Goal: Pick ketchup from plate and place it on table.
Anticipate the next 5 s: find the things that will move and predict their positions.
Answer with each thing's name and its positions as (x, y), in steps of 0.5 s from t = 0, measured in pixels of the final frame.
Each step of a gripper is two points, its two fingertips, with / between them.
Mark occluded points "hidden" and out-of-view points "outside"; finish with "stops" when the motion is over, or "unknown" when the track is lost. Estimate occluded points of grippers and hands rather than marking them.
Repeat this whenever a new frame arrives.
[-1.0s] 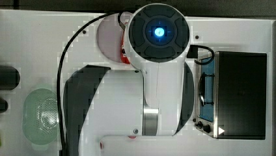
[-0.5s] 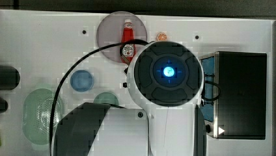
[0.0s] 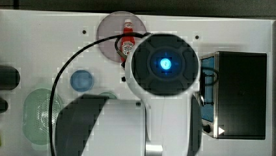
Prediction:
red ketchup bottle: (128, 44) (128, 44) hidden hidden hidden (127, 42) (123, 40) (124, 39) (127, 39) (137, 30) (143, 51)
gripper: (157, 92)/(134, 72) (151, 79)/(128, 67) (143, 68)/(123, 59) (141, 56)/(120, 52) (141, 52)/(122, 49) (140, 53)/(122, 51) (138, 53)/(121, 51) (136, 52)/(123, 51) (138, 54)/(125, 52) (149, 48)/(131, 44) (157, 85)/(140, 80)

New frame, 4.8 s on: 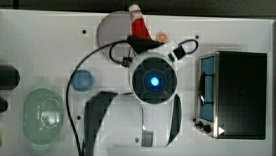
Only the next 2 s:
red ketchup bottle: (143, 42) (144, 64) (144, 85) hidden hidden
gripper: (156, 68)/(137, 63) (155, 98)/(140, 92) (153, 100)/(140, 95) (154, 97)/(137, 90) (154, 85)/(135, 71)

